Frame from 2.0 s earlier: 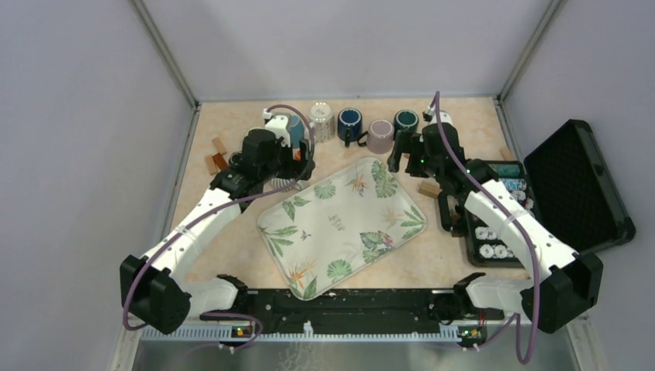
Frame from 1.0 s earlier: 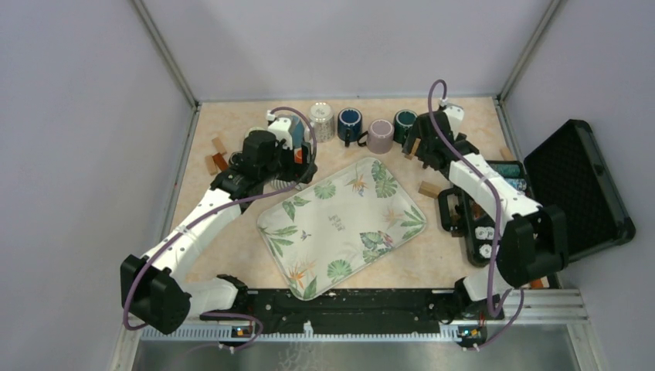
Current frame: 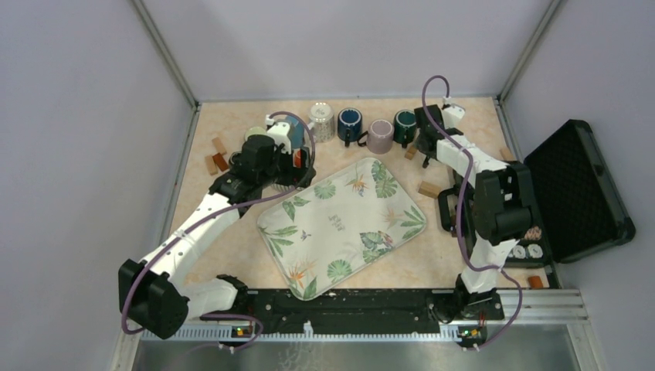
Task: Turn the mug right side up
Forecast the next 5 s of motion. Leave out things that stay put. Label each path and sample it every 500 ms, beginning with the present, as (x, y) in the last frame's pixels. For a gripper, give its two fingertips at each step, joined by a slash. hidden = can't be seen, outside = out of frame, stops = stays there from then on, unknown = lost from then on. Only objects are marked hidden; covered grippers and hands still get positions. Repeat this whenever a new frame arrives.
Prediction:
cream ribbed mug: hidden hidden hidden hidden hidden hidden (392, 117) (357, 111) (343, 115) stops
robot's left gripper: (288, 167)/(315, 172) (288, 168)/(315, 173) (288, 170)/(314, 175) (288, 170)/(314, 176) (294, 173)/(320, 176) (312, 167)/(332, 161) (333, 162)/(344, 149) (339, 152)/(344, 137) (340, 146)/(342, 136) stops
robot's right gripper: (426, 147)/(438, 153) (429, 150)/(437, 155) (433, 154)/(439, 157) (434, 155)/(439, 158) (435, 155)/(435, 155) (431, 136)/(432, 136) (391, 132)/(392, 132) (359, 129)/(359, 130) (347, 132)/(348, 133) stops

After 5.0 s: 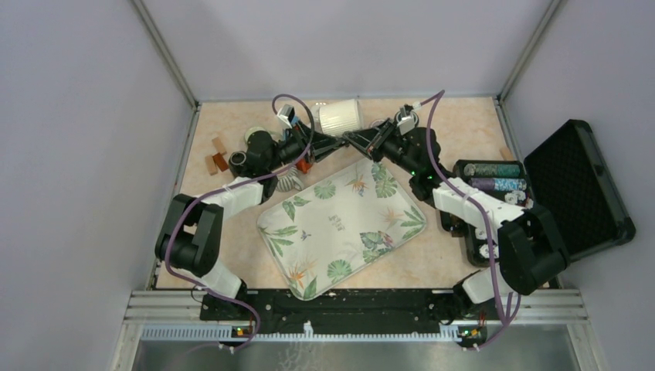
cream ribbed mug: (340, 117) (340, 117) (340, 118) (342, 120) (345, 125) (348, 130) (349, 140) (349, 150) (359, 156) (371, 163) (372, 168)
robot's left gripper: (342, 143)/(342, 140) (342, 143)/(342, 140) (342, 144)/(342, 141) (342, 145)/(342, 141) (342, 145)/(342, 142) (341, 147)/(342, 144) (340, 155)/(341, 153) (340, 164)/(342, 163) (348, 171)/(351, 170) (362, 174)/(365, 174) (361, 177)/(364, 179)
robot's right gripper: (345, 135)/(345, 136) (345, 136)/(345, 137) (345, 137)/(345, 137) (345, 137)/(345, 138) (345, 138)/(345, 139) (344, 146)/(347, 150) (349, 151)/(354, 156) (362, 151)/(379, 161) (382, 138)/(405, 148) (403, 127)/(428, 137) (403, 127)/(428, 137)

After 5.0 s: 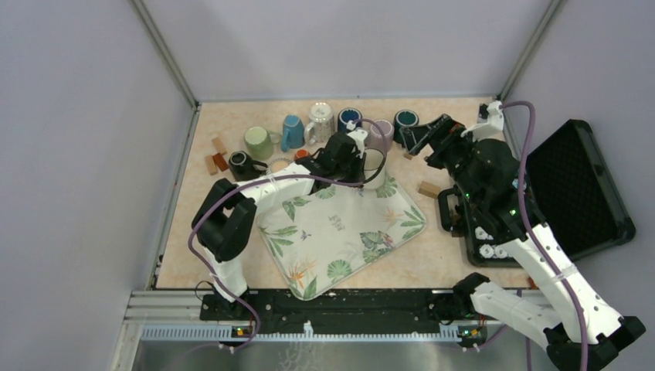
robot's left gripper: (360, 177)/(364, 179) (356, 177)/(360, 178) (359, 174)/(363, 176) (359, 168)/(370, 173) (350, 158)/(374, 166) (327, 150)/(352, 154) (321, 157)/(345, 162) (317, 158)/(340, 162) stops
robot's right gripper: (403, 127)/(428, 137) (401, 128)/(426, 137) (400, 128)/(425, 137) (396, 130)/(421, 138) (386, 130)/(413, 138) (400, 123)/(427, 132) (400, 128)/(417, 130) (402, 136)/(413, 137) stops

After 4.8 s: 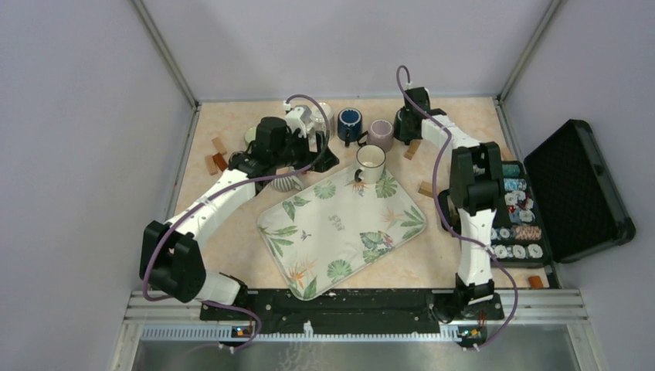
dark green mug: (405, 126) (405, 126) (405, 125) (409, 113) (402, 103) (379, 102) (352, 107) (346, 107) (342, 110) (343, 112) (343, 115)
robot's left gripper: (316, 157)/(338, 160) (316, 157)/(338, 160) (317, 157)/(338, 160) (322, 157)/(342, 157) (331, 148)/(347, 145) (340, 143)/(351, 137) (344, 144)/(350, 133) (348, 141)/(349, 132) (348, 137)/(348, 133) (347, 136)/(347, 134) (345, 141)/(346, 139)
robot's right gripper: (406, 136)/(411, 137) (405, 135)/(410, 135) (407, 134)/(409, 134) (409, 130)/(412, 130) (411, 105)/(414, 106) (377, 116)/(378, 117) (355, 123)/(356, 124) (346, 126)/(346, 126) (345, 128)/(345, 129) (344, 128)/(344, 129) (343, 133)/(348, 135)

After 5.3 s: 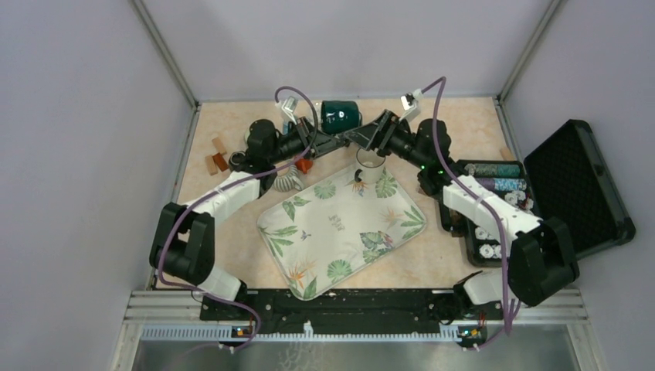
dark green mug: (341, 118) (332, 130) (330, 150) (330, 168) (334, 171) (339, 175) (343, 177) stops
robot's left gripper: (342, 143)/(343, 141) (328, 154)/(330, 153) (315, 175)/(318, 175) (319, 190)/(322, 190) (321, 191)/(324, 192) (327, 191)/(331, 193) (330, 193)/(334, 195) (332, 190)/(335, 192) (332, 188)/(339, 191) (324, 181)/(344, 190) (316, 175)/(341, 186)
robot's right gripper: (345, 133)/(356, 136) (357, 137)/(377, 140) (365, 136)/(388, 140) (372, 132)/(396, 137) (380, 123)/(406, 128) (380, 123)/(407, 129) (381, 124)/(407, 129) (383, 122)/(409, 128) (383, 124)/(409, 129) (382, 124)/(408, 129) (378, 128)/(405, 134)

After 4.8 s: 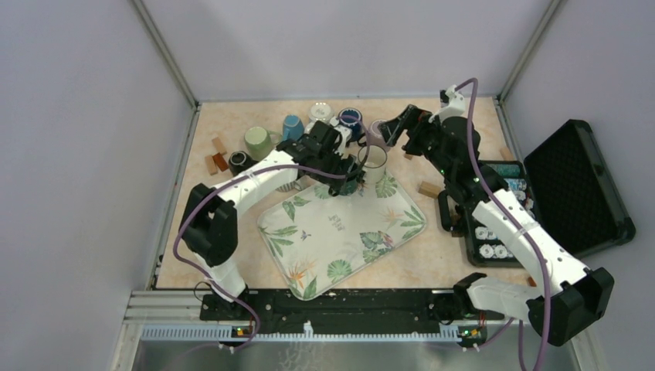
lilac mug: (380, 136) (380, 136) (380, 136) (380, 136) (380, 136) (380, 136) (380, 136) (380, 136) (383, 135) (391, 133) (397, 132)
robot's left gripper: (318, 175)/(343, 186) (313, 169)/(338, 179) (314, 166)/(338, 175) stops
robot's right gripper: (380, 125)/(406, 131) (377, 127)/(404, 133) (386, 120)/(413, 128) (390, 118)/(417, 126) (385, 119)/(411, 125) (378, 124)/(404, 127) (376, 132)/(403, 134) (372, 127)/(399, 129) (371, 138)/(397, 138) (386, 134)/(413, 135) (391, 134)/(418, 137)

